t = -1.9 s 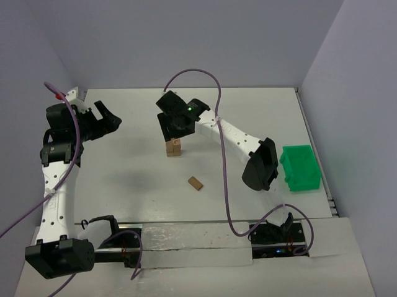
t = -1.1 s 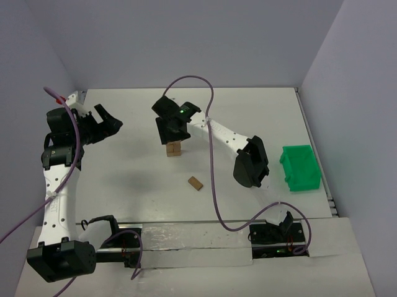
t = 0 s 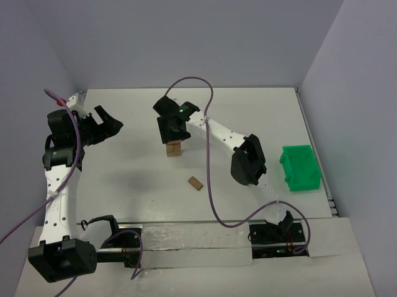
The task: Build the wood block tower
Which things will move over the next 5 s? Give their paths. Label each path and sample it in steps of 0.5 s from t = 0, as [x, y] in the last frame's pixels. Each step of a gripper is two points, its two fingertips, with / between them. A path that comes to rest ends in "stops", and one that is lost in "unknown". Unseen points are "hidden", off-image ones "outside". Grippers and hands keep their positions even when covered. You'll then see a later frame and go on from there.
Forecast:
robot's right gripper: [168, 142]/[182, 139] [167, 142]/[183, 139] [167, 142]/[183, 139] [165, 143]/[182, 139] [165, 144]/[182, 141] [163, 144]/[183, 140] [163, 144]/[183, 140] [163, 145]/[183, 142] [163, 148]/[183, 144] stops

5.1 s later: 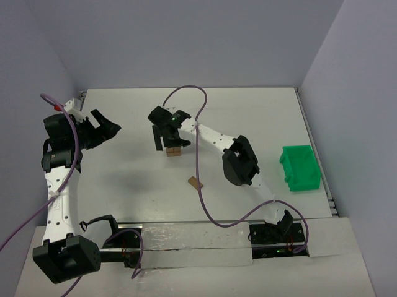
robot's right gripper: [163, 149]/[183, 146] [163, 149]/[183, 145] [164, 148]/[182, 145] [164, 148]/[181, 145] [164, 148]/[181, 145] [166, 148]/[182, 145] [167, 148]/[181, 145] [164, 148]/[184, 145] [165, 147]/[185, 144] [162, 143]/[183, 140] [163, 140]/[184, 137]

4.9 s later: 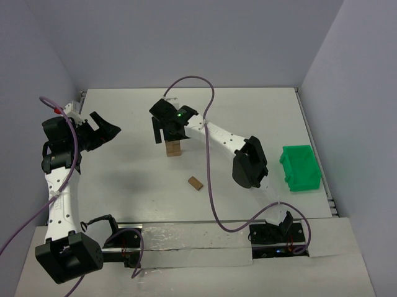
robot's left gripper: [104, 136]/[119, 128] [111, 136]/[126, 132] [122, 137]/[133, 140] [123, 139]/[134, 144] stops
robot's right gripper: [162, 141]/[183, 137] [162, 136]/[182, 127] [189, 134]/[190, 114] [182, 142]/[176, 124] [176, 148]/[172, 130] [174, 151]/[171, 134] [172, 150]/[170, 136] [173, 150]/[171, 138] stops

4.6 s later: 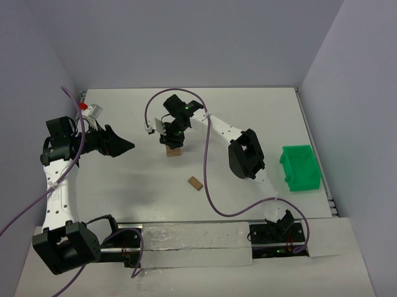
robot's left gripper: [123, 139]/[134, 144] [123, 139]/[134, 144] [123, 139]/[134, 144] [123, 140]/[134, 144] [123, 140]/[134, 144] [123, 140]/[134, 144] [123, 140]/[134, 144] [124, 140]/[134, 144] [130, 147]/[134, 147] [144, 150]/[150, 149] [150, 147]/[156, 146]
robot's right gripper: [171, 149]/[170, 141] [172, 151]/[170, 139] [170, 151]/[168, 140] [170, 152]/[169, 142] [170, 153]/[169, 141] [170, 156]/[169, 139] [169, 151]/[167, 133] [167, 142]/[166, 121] [185, 126]/[195, 113] [193, 126]/[208, 122] [187, 137]/[202, 134]

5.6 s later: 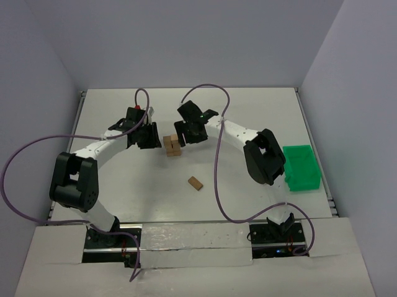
robot's left gripper: [155, 146]/[161, 146] [157, 146]/[164, 145] [158, 146]/[164, 145] [158, 146]/[165, 145] [158, 146]/[164, 145] [153, 139]/[160, 138] [151, 142]/[158, 142] [153, 143]/[160, 143] stops
robot's right gripper: [183, 145]/[197, 141] [182, 145]/[196, 142] [181, 146]/[195, 142] [181, 146]/[195, 142] [181, 146]/[195, 142] [182, 142]/[197, 138] [190, 142]/[205, 137] stops

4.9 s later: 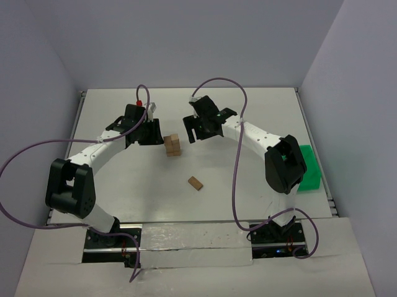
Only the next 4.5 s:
brown rectangular wood block: [195, 183] [195, 183] [195, 183] [195, 183] [195, 183] [195, 183] [195, 182] [192, 168] [187, 142] [183, 128]
robot's left gripper: [155, 142]/[163, 142] [154, 142]/[164, 142] [129, 128]/[145, 131] [129, 139]/[143, 142] [122, 139]/[137, 139] [120, 141]/[136, 140] [120, 141]/[136, 140] [120, 141]/[135, 140] [128, 142]/[142, 144] [125, 138]/[137, 141]
robot's right gripper: [191, 140]/[206, 135] [190, 140]/[206, 135] [201, 153]/[208, 139] [201, 186]/[197, 166] [191, 187]/[202, 175] [188, 185]/[201, 174] [191, 185]/[200, 176] [196, 183]/[200, 178] [192, 131]/[193, 123] [184, 133]/[183, 126]

